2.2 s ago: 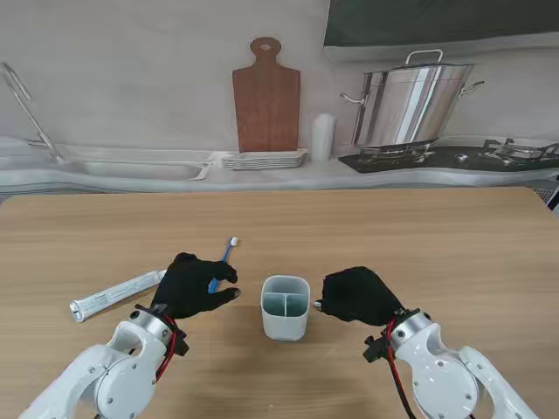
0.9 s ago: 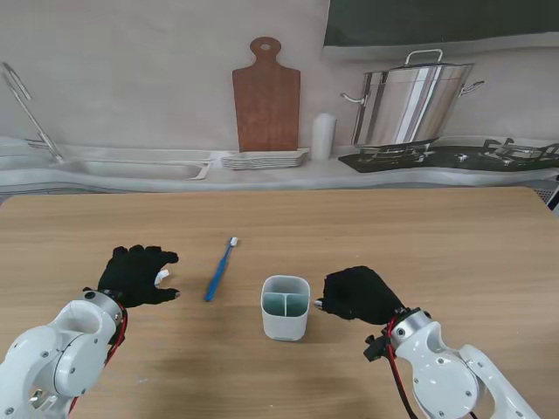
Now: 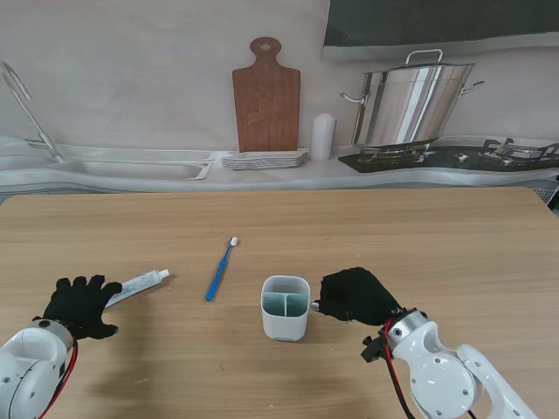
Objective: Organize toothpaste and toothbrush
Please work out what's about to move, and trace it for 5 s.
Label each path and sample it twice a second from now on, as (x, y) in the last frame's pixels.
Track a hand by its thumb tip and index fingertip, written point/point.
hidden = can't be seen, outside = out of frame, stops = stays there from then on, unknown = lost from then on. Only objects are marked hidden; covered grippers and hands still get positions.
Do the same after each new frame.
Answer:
white toothpaste tube: (121, 293) (117, 290) (116, 290) (117, 292) (117, 292) (118, 297) (121, 305) (141, 275) (180, 256) (224, 265) (248, 281)
left hand: (116, 330)/(120, 288) (106, 329)/(112, 287) (104, 326)/(109, 280) (104, 320)/(109, 276) (103, 313)/(112, 280) (102, 319)/(113, 286) (104, 331)/(114, 298) (131, 307)/(135, 269) (178, 292)/(174, 250) (221, 304)/(218, 256) (239, 320)/(242, 271)
right hand: (312, 305)/(323, 286) (311, 305)/(323, 287) (310, 307)/(321, 288) (310, 307)/(321, 288) (309, 307)/(321, 288) (310, 305)/(321, 287) (312, 302)/(322, 285) (315, 281)/(318, 263) (301, 280)/(300, 232) (283, 284)/(271, 223) (279, 300)/(257, 228)

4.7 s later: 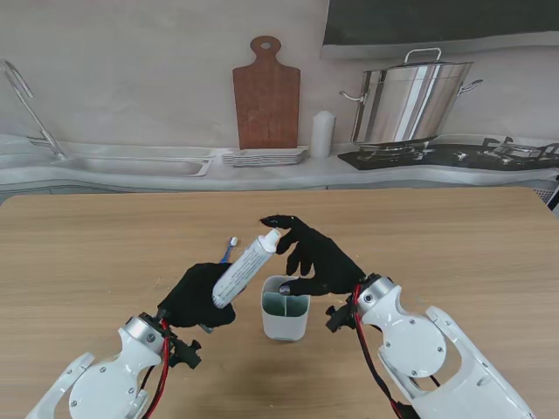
white toothpaste tube: (239, 277) (255, 285) (259, 289) (262, 291) (265, 294) (278, 288) (293, 280) (308, 269) (316, 250) (313, 245) (311, 251)
left hand: (232, 316)/(234, 267) (245, 324)/(248, 275) (247, 326)/(254, 278) (256, 322)/(258, 278) (265, 317)/(262, 278) (259, 305)/(257, 263) (244, 287)/(241, 245) (237, 277)/(230, 237) (239, 265)/(230, 227) (241, 257)/(232, 221) (242, 256)/(234, 222)
right hand: (280, 290)/(261, 221) (279, 307)/(254, 234) (271, 305)/(256, 264) (272, 303)/(262, 271) (272, 301)/(268, 278) (286, 293)/(280, 274) (304, 284)/(299, 266) (319, 274)/(314, 256) (325, 254)/(321, 237) (321, 247)/(316, 231) (319, 252)/(313, 237)

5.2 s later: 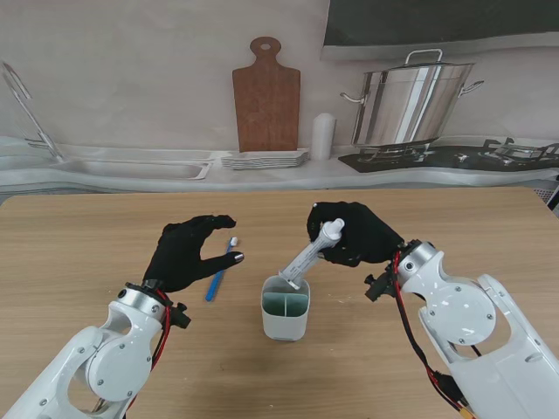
white toothpaste tube: (311, 254) (307, 260) (300, 270) (294, 276) (288, 280) (282, 274) (287, 278) (294, 278) (297, 279) (298, 281) (297, 285)
left hand: (243, 257)/(235, 223) (244, 257)/(236, 224) (245, 258)/(238, 226) (248, 259)/(242, 227) (250, 261)/(244, 229) (250, 262)/(245, 230) (252, 264)/(246, 232) (252, 264)/(248, 233) stops
right hand: (319, 254)/(313, 239) (314, 259)/(308, 245) (307, 269)/(300, 256) (299, 276)/(291, 264) (289, 279)/(280, 269) (280, 273)/(273, 262) (287, 276)/(279, 264) (296, 270)/(287, 260) (301, 270)/(292, 259) (304, 275)/(294, 262) (302, 279)/(292, 265)

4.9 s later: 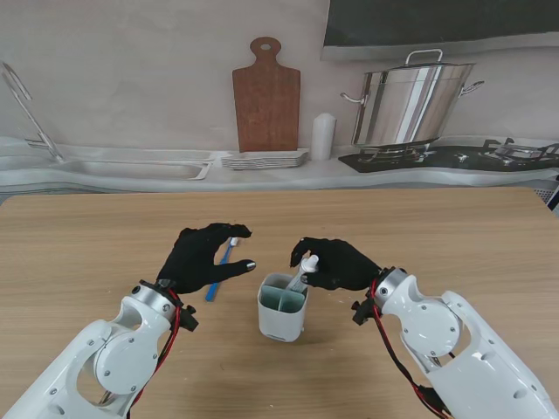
left hand: (254, 265)/(251, 234) (255, 265)/(251, 234) (255, 265)/(251, 235) (255, 265)/(251, 235) (244, 264)/(238, 235) (233, 267)/(228, 239) (224, 279)/(223, 256) (220, 282)/(219, 264) (218, 281)/(221, 265) (220, 279)/(224, 264) (218, 278)/(227, 264)
right hand: (302, 278)/(292, 265) (301, 281)/(291, 262) (302, 286)/(290, 258) (314, 286)/(299, 252) (346, 280)/(332, 235) (359, 281)/(351, 233) (355, 286)/(348, 241) (356, 288)/(350, 245) (357, 290)/(350, 246) (355, 292)/(348, 250) (356, 292)/(349, 252)

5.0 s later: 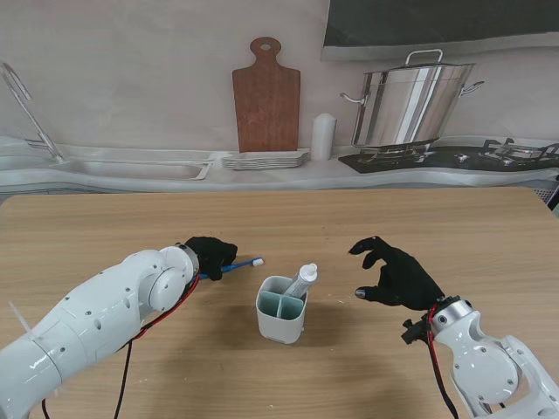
blue toothbrush: (224, 269) (224, 272) (224, 269) (225, 254) (230, 253) (236, 263) (244, 270) (254, 268) (263, 267) (265, 271) (268, 276)
left hand: (218, 278)/(227, 264) (218, 279)/(228, 267) (217, 278)/(224, 264) (217, 268)/(222, 251) (224, 269)/(226, 250) (235, 278)/(235, 258) (245, 285)/(243, 264) (256, 282)/(252, 263) (266, 281)/(264, 260) (267, 285)/(266, 263) (269, 291)/(266, 271)
right hand: (356, 292)/(349, 252) (355, 294)/(348, 255) (357, 294)/(352, 256) (358, 295)/(353, 255) (358, 300)/(351, 252) (357, 303)/(347, 250) (355, 304)/(345, 251) (352, 306)/(341, 254) stops

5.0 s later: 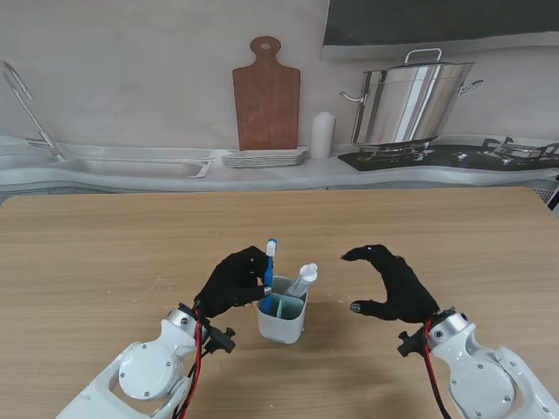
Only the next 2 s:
blue toothbrush: (268, 276) (265, 283) (275, 306) (274, 315) (274, 315)
left hand: (269, 291)/(266, 271) (266, 296)/(263, 278) (266, 297)/(270, 287) (259, 293)/(264, 269) (245, 283)/(247, 244)

